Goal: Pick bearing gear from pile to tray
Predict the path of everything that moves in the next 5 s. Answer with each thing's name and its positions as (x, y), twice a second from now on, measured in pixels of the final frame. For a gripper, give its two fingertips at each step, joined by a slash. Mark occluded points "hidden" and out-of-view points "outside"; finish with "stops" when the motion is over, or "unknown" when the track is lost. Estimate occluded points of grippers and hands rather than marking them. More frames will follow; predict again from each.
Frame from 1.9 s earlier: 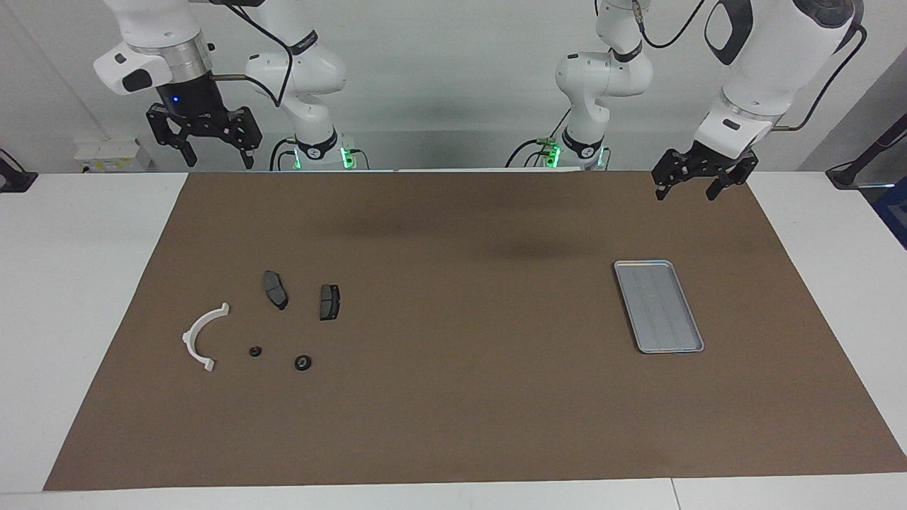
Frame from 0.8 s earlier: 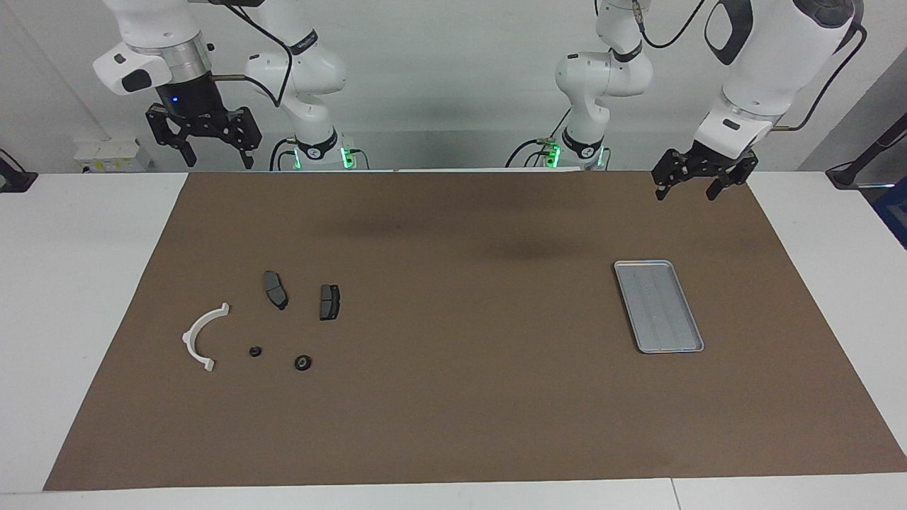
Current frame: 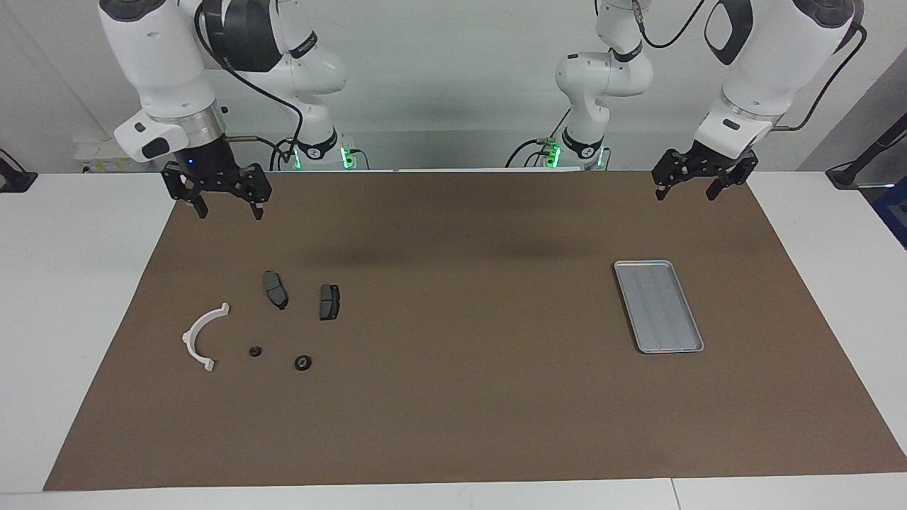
robot's right gripper: (206, 215)/(258, 217) (212, 240)/(262, 242) (228, 283)/(275, 287) (251, 316)/(295, 320) (264, 336)/(303, 347) (288, 352)/(324, 363) (291, 353)/(327, 365) (289, 352)/(321, 364) (288, 354)/(319, 366) (287, 359)/(315, 370) (293, 362)/(311, 369)

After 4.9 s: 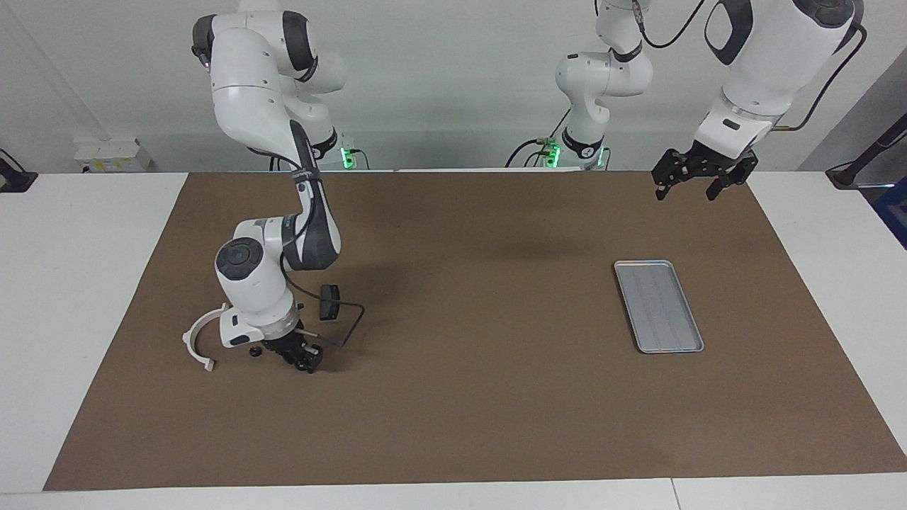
larger black bearing gear: (303, 363) (304, 363) (304, 362) (300, 353) (315, 318) (379, 271) (445, 238) (475, 234) (476, 247) (475, 259) (474, 262)
robot's right gripper: (292, 361)/(311, 370) (297, 362)/(311, 368) (297, 362)/(311, 368) (291, 352)/(305, 357) (293, 320)/(309, 324) (366, 264)/(382, 270) (442, 230)/(456, 237) (472, 232)/(485, 238) (468, 246)/(481, 251) (469, 259)/(481, 264) (468, 262)/(480, 267)

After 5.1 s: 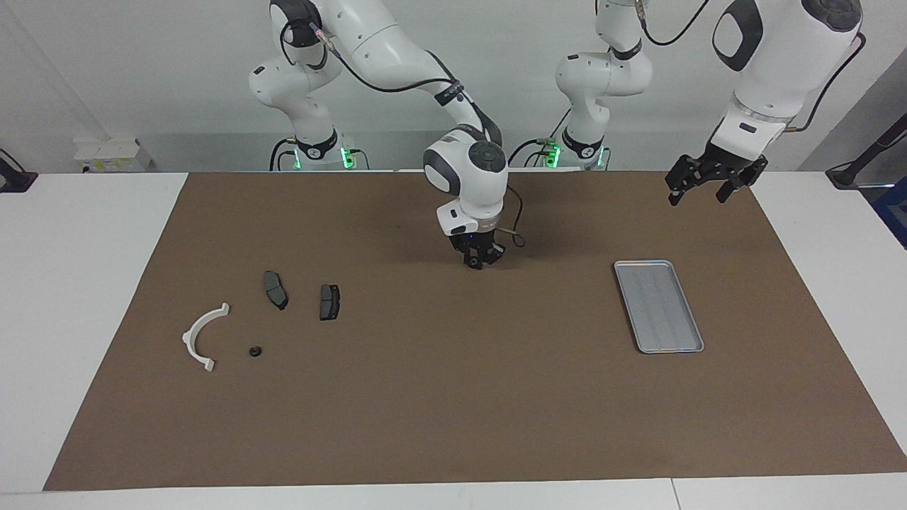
robot's left gripper: (676, 201)/(720, 198) (675, 203)/(717, 196) (654, 213)/(684, 194) (542, 208)/(556, 180) (482, 218)/(491, 190) (471, 233)/(479, 205) (469, 250)/(477, 222) (471, 267)/(478, 240) (474, 273)/(481, 246) (471, 274)/(479, 247) (466, 271)/(474, 244)
robot's right gripper: (468, 262)/(480, 268) (448, 260)/(480, 277) (375, 266)/(413, 281) (272, 288)/(313, 300) (241, 304)/(281, 316) (235, 332)/(270, 343) (237, 345)/(271, 356) (236, 350)/(270, 361) (235, 350)/(265, 361) (242, 353)/(263, 360) (251, 356)/(260, 359)

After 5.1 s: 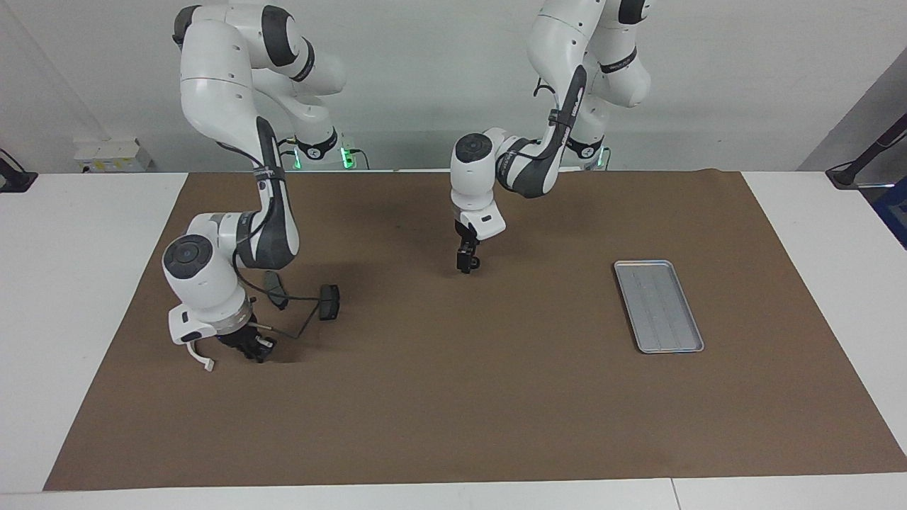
larger black bearing gear: (473, 262) (473, 262) (473, 262) (474, 264) (491, 266) (529, 261) (621, 250) (684, 250) (688, 251) (675, 260) (662, 268)
smaller black bearing gear: (254, 353) (255, 350) (248, 326) (250, 293) (250, 283) (259, 280) (322, 268) (406, 255) (474, 250) (478, 269) (471, 278)
robot's left gripper: (466, 272)/(474, 245) (467, 271)/(475, 247) (468, 268)/(473, 254) (469, 269)/(473, 258) (479, 275)/(483, 265) (521, 264)/(527, 253) (615, 254)/(627, 246) (701, 241)/(717, 240) (681, 249)/(696, 249) (668, 259)/(683, 259) (654, 265)/(669, 265)
robot's right gripper: (251, 356)/(260, 359) (252, 353)/(261, 356) (244, 327)/(254, 331) (246, 291)/(257, 294) (244, 283)/(256, 286) (248, 281)/(259, 284) (313, 268)/(324, 272) (418, 246)/(427, 251) (468, 251)/(477, 255) (472, 270)/(480, 274) (465, 280)/(473, 284)

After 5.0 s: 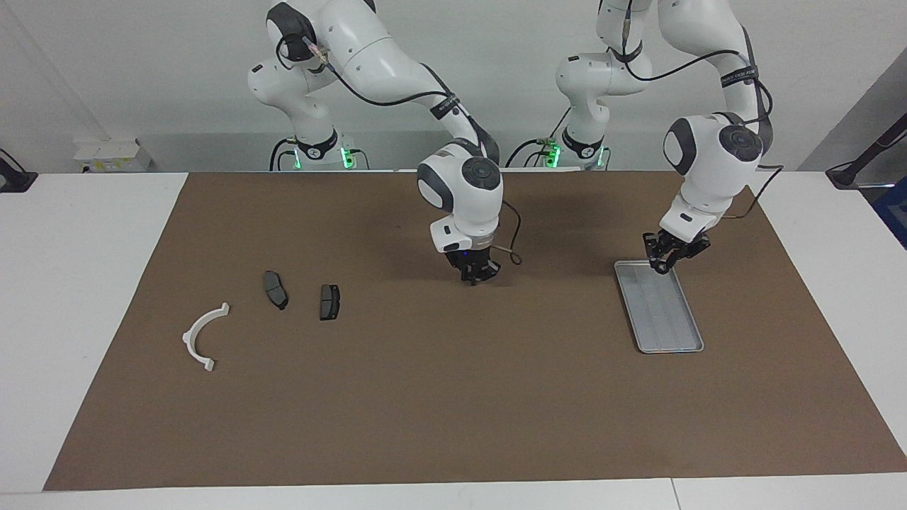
larger black bearing gear: (662, 268) (656, 276) (652, 281) stops
robot's left gripper: (655, 265)/(669, 265) (650, 273)/(664, 273) (647, 279)/(661, 279) (645, 283)/(659, 283) (643, 285)/(657, 285) (642, 274)/(677, 274) (572, 256)/(612, 246) (495, 247)/(536, 243) (471, 252)/(509, 251) (457, 260)/(493, 259) (453, 267)/(488, 266)
robot's right gripper: (465, 280)/(473, 284) (465, 280)/(473, 284) (444, 284)/(472, 299) (404, 285)/(439, 303) (347, 291)/(388, 302) (292, 304)/(339, 302) (256, 266)/(306, 259) (237, 211)/(289, 204) (225, 176)/(278, 171) stops

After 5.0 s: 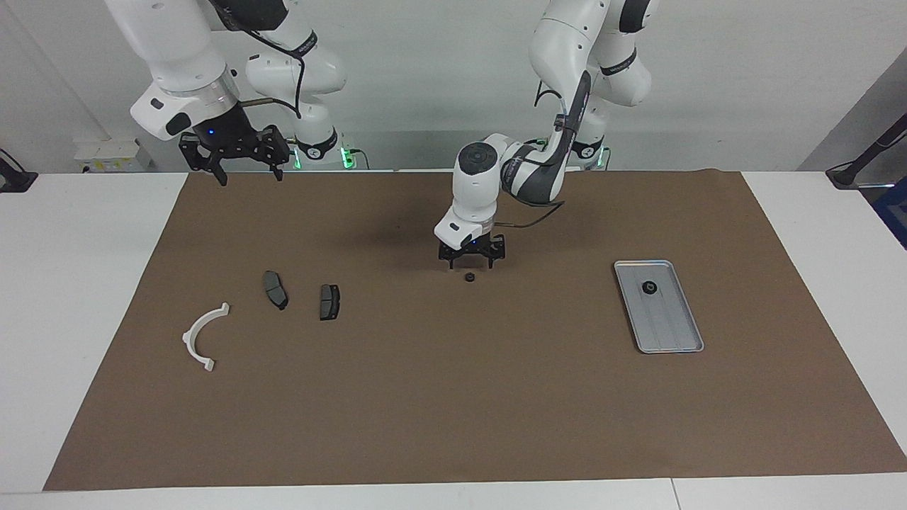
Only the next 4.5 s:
smaller black bearing gear: (469, 278) (469, 278) (469, 278) (473, 278) (502, 280) (587, 281) (689, 286) (704, 304) (682, 317) (672, 322)
robot's left gripper: (453, 267)/(488, 266) (453, 272)/(489, 272) (458, 276)/(485, 275) (467, 277)/(477, 277) (487, 286)/(496, 285) (579, 276)/(590, 275) (717, 280)/(728, 281) (695, 305)/(705, 306) (678, 317)/(688, 317) (668, 320)/(678, 321)

